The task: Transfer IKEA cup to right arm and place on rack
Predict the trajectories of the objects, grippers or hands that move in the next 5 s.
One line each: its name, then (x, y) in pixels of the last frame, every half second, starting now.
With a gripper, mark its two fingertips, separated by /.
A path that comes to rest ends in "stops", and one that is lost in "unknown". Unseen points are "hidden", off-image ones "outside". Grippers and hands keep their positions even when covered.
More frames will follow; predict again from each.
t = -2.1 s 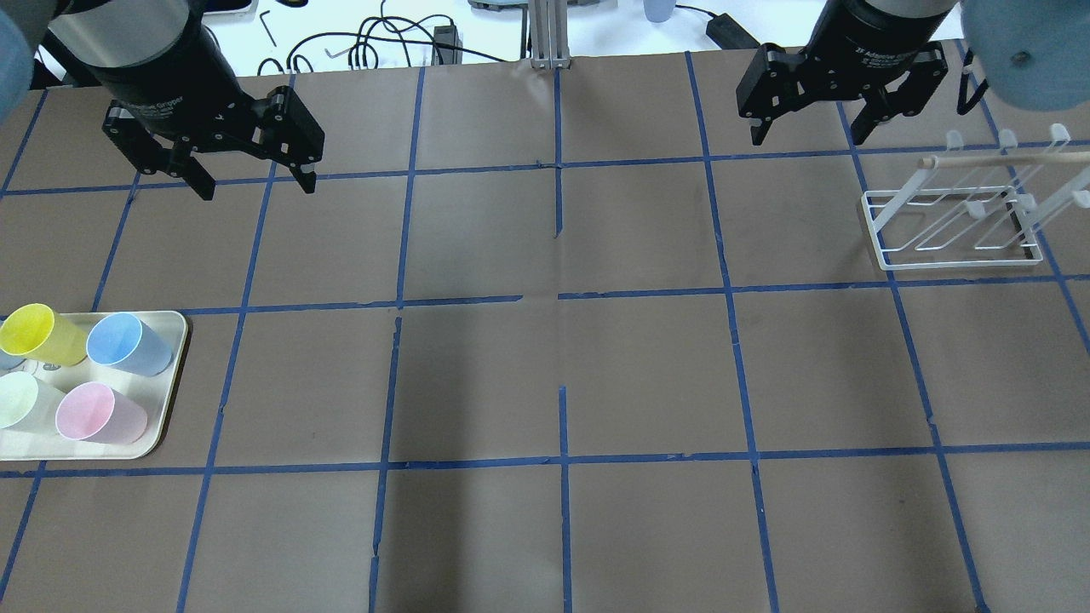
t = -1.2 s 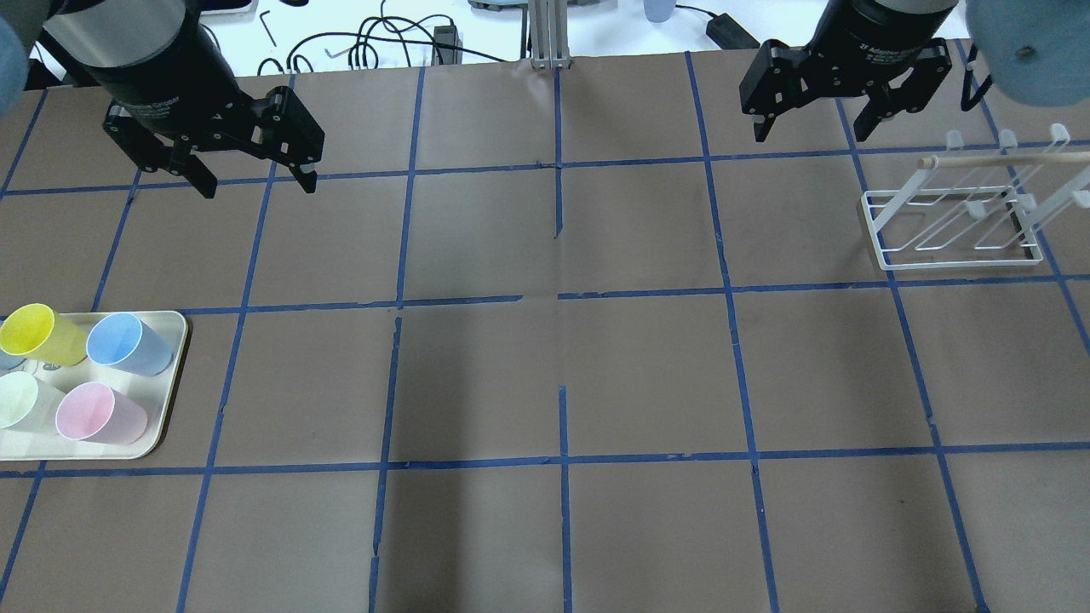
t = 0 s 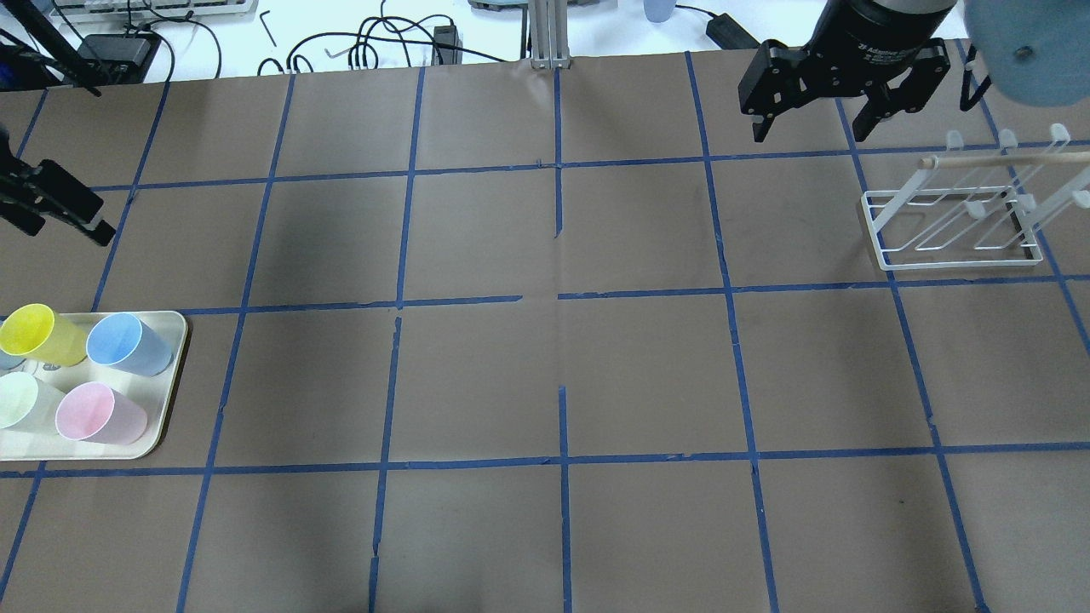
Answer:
light blue plastic cup: (129, 344) (129, 344) (129, 344) (129, 344) (129, 344) (129, 344) (129, 344) (130, 345) (122, 322) (147, 273) (259, 222)
robot's left gripper: (42, 227)/(108, 236) (24, 257)/(76, 274) (43, 279)/(89, 299) (54, 300)/(95, 319) (71, 311)/(112, 332) (81, 321)/(119, 340) (93, 328)/(119, 341) (106, 334)/(111, 337) (89, 317)/(90, 317) (117, 269)/(118, 269) (234, 224)/(235, 224)

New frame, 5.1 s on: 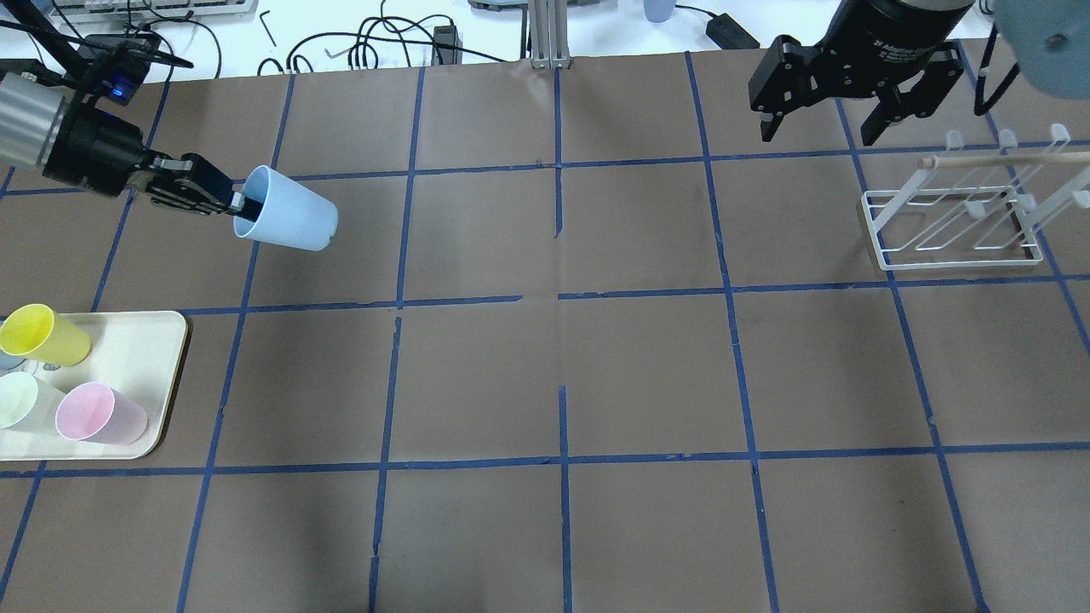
light blue plastic cup: (284, 211) (380, 183) (482, 158) (566, 131) (592, 94) (622, 101) (625, 103) (627, 103) (624, 92) stops
robot's left gripper: (263, 215)/(264, 215) (363, 196)/(363, 195) (476, 200)/(477, 199) (556, 152)/(556, 150) (581, 121)/(580, 120) (608, 132)/(608, 131) (613, 139)/(613, 137) (613, 138)/(613, 136) (611, 126)/(611, 125) stops
robot's right gripper: (770, 133)/(862, 137) (816, 128)/(905, 154) (824, 127)/(898, 184) (794, 99)/(846, 189) (763, 25)/(789, 142) outside/(746, 99) outside/(729, 95) outside/(716, 127) (665, 18)/(692, 149) (640, 25)/(671, 158) (639, 22)/(669, 154)

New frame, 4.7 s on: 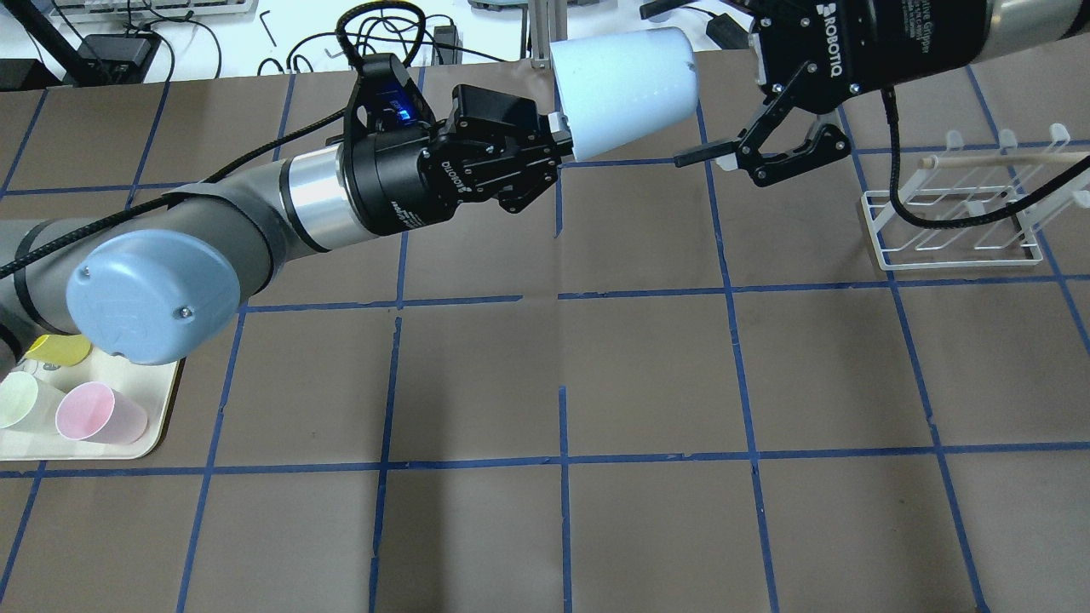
light blue plastic cup: (623, 90) (624, 88) (625, 85) (626, 81) (626, 78) (634, 72) (691, 105) (762, 152) (836, 171) (910, 167) (981, 163)
robot's left gripper: (611, 126)/(611, 124) (612, 124)/(611, 122) (613, 124)/(613, 122) (620, 128)/(620, 126) (621, 153)/(610, 97) (591, 151)/(573, 68) (525, 191)/(523, 114) (425, 243)/(459, 194) (298, 264)/(363, 252) (239, 236)/(320, 242) (245, 218)/(331, 228)
robot's right gripper: (639, 24)/(670, 157) (638, 21)/(668, 152) (638, 14)/(666, 143) (632, 28)/(653, 127) (632, 26)/(652, 121) (639, 19)/(659, 114) (675, 38)/(699, 124) (740, 117)/(784, 170) (830, 143)/(886, 165) (911, 136)/(970, 145) (961, 138)/(1018, 142)

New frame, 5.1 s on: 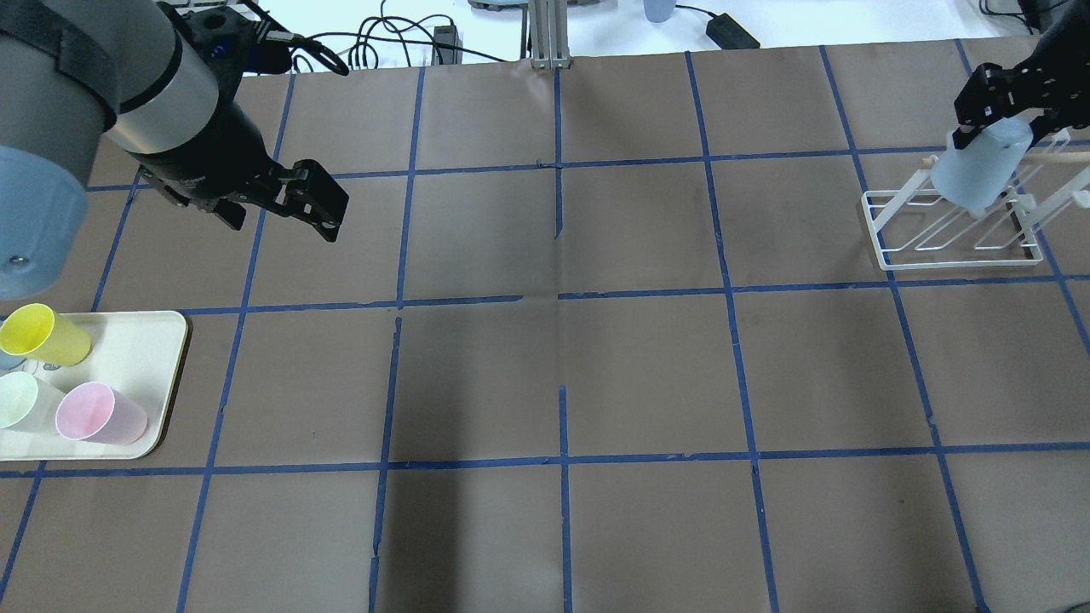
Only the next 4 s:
light blue plastic cup: (983, 163) (986, 181) (984, 196) (971, 206) (953, 222) stops
robot's left gripper: (245, 221)/(331, 232) (247, 225)/(332, 235) (243, 222)/(329, 233) (241, 220)/(328, 231) (232, 219)/(319, 227) (207, 195)/(295, 196) (210, 195)/(298, 193) (214, 201)/(303, 199) (218, 204)/(306, 202)
robot's right gripper: (963, 139)/(1019, 142) (972, 159)/(1026, 161) (969, 174)/(1021, 176) (958, 183)/(1008, 185) (953, 175)/(1023, 178) (977, 156)/(1055, 160) (990, 142)/(1084, 147) (849, 152)/(948, 155) (767, 167)/(864, 169)

